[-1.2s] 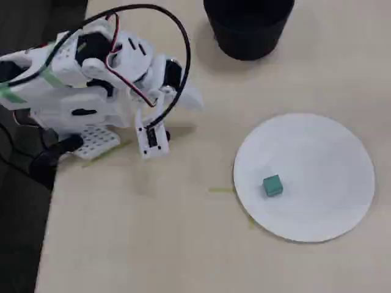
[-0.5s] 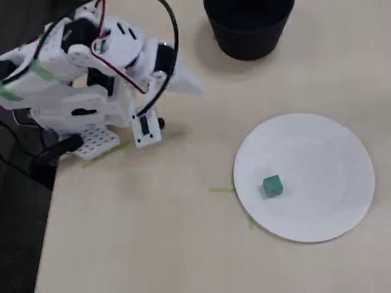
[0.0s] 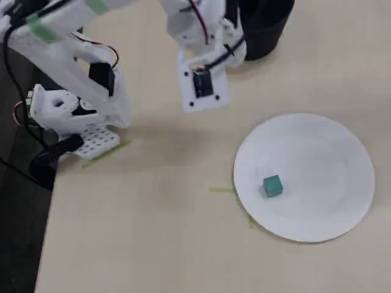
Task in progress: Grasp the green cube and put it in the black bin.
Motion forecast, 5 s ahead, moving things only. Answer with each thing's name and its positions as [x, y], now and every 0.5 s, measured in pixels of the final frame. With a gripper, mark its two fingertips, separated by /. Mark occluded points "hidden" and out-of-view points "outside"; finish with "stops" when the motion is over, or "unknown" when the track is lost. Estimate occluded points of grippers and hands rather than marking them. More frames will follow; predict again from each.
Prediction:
green cube: [273, 186] hidden hidden [273, 186] [273, 186] [273, 186] [273, 187] [304, 145] hidden hidden hidden
white robot gripper: [229, 61]/[238, 55] [243, 116]/[266, 108] [254, 157]/[286, 146] [261, 175]/[294, 162] [261, 181]/[290, 172] [261, 187]/[287, 181] [262, 190]/[284, 184] [296, 150]/[318, 143] outside outside outside

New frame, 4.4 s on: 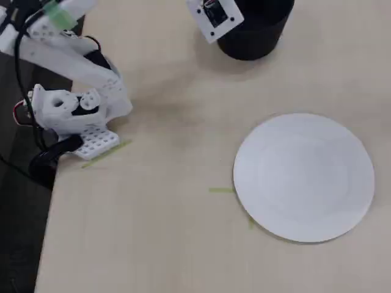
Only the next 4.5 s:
white robot gripper: outside outside outside [233, 71]/[235, 65] [217, 90]/[218, 85] [200, 109]/[202, 105] stops

